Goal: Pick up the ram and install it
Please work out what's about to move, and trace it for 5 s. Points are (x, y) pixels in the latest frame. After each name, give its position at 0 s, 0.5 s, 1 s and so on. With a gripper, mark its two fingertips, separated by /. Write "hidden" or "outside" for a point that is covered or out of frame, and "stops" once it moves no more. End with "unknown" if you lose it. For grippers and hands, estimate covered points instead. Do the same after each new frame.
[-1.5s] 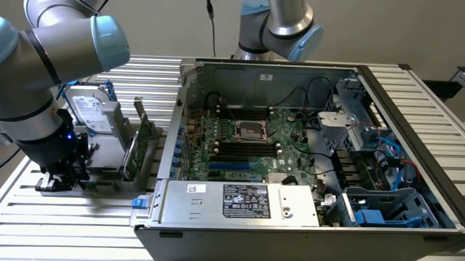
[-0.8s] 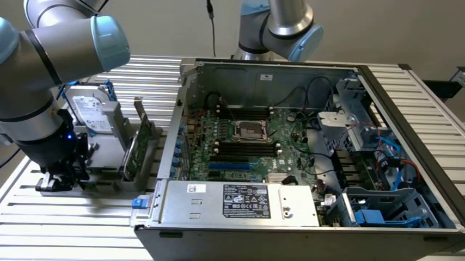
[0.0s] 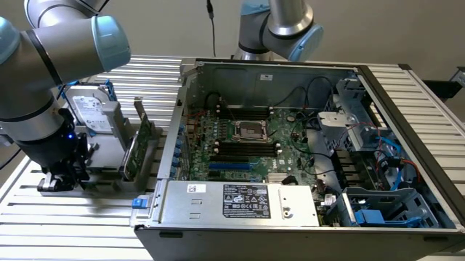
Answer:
green RAM stick: (81, 185) (81, 185) (81, 185) (81, 185) (78, 181) (73, 174) (68, 168) (67, 160) (67, 152) (72, 141) (76, 130)
gripper: (83, 180)/(79, 189) (81, 184)/(80, 186) (81, 184)/(80, 186) (81, 184)/(80, 185) (78, 181)/(77, 183) (73, 175)/(73, 177) (69, 168)/(68, 170) (66, 161)/(65, 163) (67, 152)/(66, 154) (75, 139)/(74, 141) (82, 129)/(81, 131)

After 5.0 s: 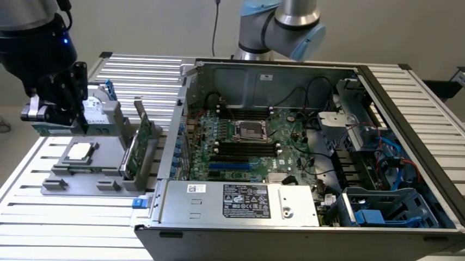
green RAM stick: (76, 130) (86, 120) (96, 109) (107, 99) (117, 89) (130, 85) (147, 85) (163, 85) (179, 85) (196, 85) (213, 84)
gripper: (82, 129)/(81, 131) (89, 118)/(89, 120) (99, 107)/(98, 109) (110, 95)/(109, 97) (123, 85)/(122, 87) (138, 81)/(137, 83) (154, 82)/(153, 83) (170, 82)/(170, 84) (186, 82)/(186, 84) (203, 83)/(203, 84) (219, 82)/(219, 84)

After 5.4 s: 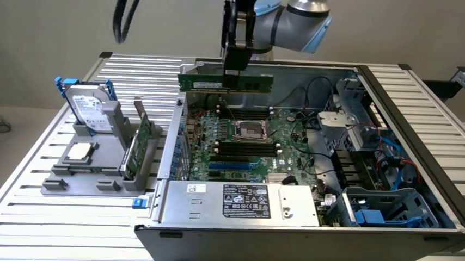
green RAM stick: (226, 83) (236, 82) (243, 82) (247, 84) (251, 85) (254, 88) (256, 90) (257, 93) (257, 95) stops
gripper: (231, 82)/(231, 83) (242, 81)/(242, 82) (249, 80)/(249, 81) (252, 81)/(252, 82) (254, 83)/(254, 84) (257, 86)/(257, 87) (259, 88)/(259, 90) (260, 91)/(260, 92) (260, 93)/(260, 94) stops

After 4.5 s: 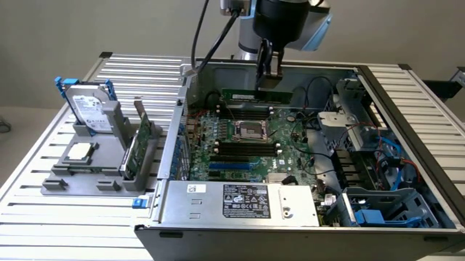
green RAM stick: (257, 96) (257, 97) (256, 97) (256, 98) (255, 99) (255, 99) (255, 101) (254, 104) (253, 109) (253, 114) (253, 119)
gripper: (259, 95)/(259, 96) (258, 96)/(258, 97) (257, 97)/(258, 99) (257, 97)/(258, 99) (257, 97)/(258, 99) (257, 97)/(258, 99) (257, 100)/(257, 101) (256, 103)/(256, 105) (256, 107)/(256, 108) (255, 112)/(255, 113) (255, 117)/(255, 118)

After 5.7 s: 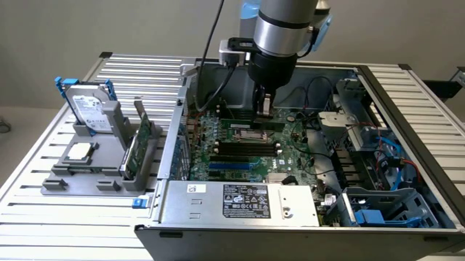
green RAM stick: (252, 126) (252, 129) (251, 132) (251, 136) (248, 140) (247, 142) (247, 144) stops
gripper: (255, 124)/(255, 125) (254, 128)/(254, 129) (253, 131)/(254, 132) (253, 134)/(253, 135) (251, 137)/(251, 138) (248, 139)/(249, 141) (248, 142)/(248, 143) stops

